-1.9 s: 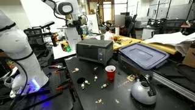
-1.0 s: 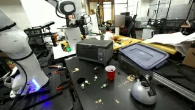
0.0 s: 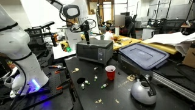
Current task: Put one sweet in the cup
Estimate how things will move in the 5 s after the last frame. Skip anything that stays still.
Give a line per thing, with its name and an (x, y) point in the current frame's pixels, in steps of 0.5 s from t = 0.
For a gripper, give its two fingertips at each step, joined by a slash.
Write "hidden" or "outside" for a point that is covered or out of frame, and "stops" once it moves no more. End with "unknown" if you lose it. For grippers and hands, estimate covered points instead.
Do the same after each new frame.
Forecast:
gripper: (89, 44)/(88, 40) (90, 49)/(89, 45) (90, 52)/(88, 49) (89, 55)/(86, 52) (91, 58)/(87, 55) (92, 61)/(88, 58) (93, 64)/(88, 61) (92, 65)/(88, 62) (92, 66)/(87, 64) stops

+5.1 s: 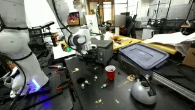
bottle-shaped wrapped sweet: (95, 69) (95, 69) (95, 69) (95, 69) (95, 69) (96, 68) (99, 64) (100, 59) (101, 58) (104, 54) (107, 58)
gripper: (93, 66)/(87, 65) (96, 67)/(89, 66) (98, 68)/(91, 67) (100, 70)/(93, 68) (100, 70)/(94, 68) (99, 69)/(97, 68) (101, 64)/(100, 63) (101, 59)/(101, 59) (102, 55)/(102, 55) (107, 53)/(106, 53) (111, 57)/(111, 57)

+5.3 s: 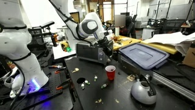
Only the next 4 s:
bottle-shaped wrapped sweet: (108, 60) (109, 64) (110, 69) (110, 71) stops
gripper: (112, 59)/(111, 59) (113, 63)/(113, 63) (113, 66)/(112, 65) (114, 64)/(110, 62) (112, 59)/(108, 56) (108, 53)/(105, 51) (102, 48)/(100, 46) (97, 44)/(95, 42) (91, 41)/(89, 39)

